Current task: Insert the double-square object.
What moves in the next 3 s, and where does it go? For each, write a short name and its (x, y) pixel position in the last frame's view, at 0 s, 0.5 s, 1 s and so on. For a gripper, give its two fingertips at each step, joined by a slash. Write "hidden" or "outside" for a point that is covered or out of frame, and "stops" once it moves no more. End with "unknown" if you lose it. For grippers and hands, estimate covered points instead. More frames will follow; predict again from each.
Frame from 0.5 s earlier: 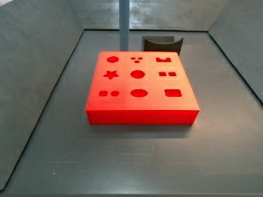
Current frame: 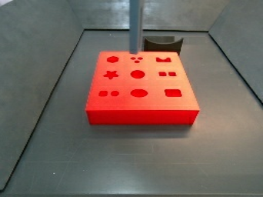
blue double-square peg: (136, 10) (151, 12) (163, 16) (168, 22) (166, 30) (166, 39) (169, 40)
robot gripper: outside outside outside (175, 2)/(169, 0) (170, 14)/(168, 10) (168, 25)/(168, 21) (171, 27)/(171, 23)

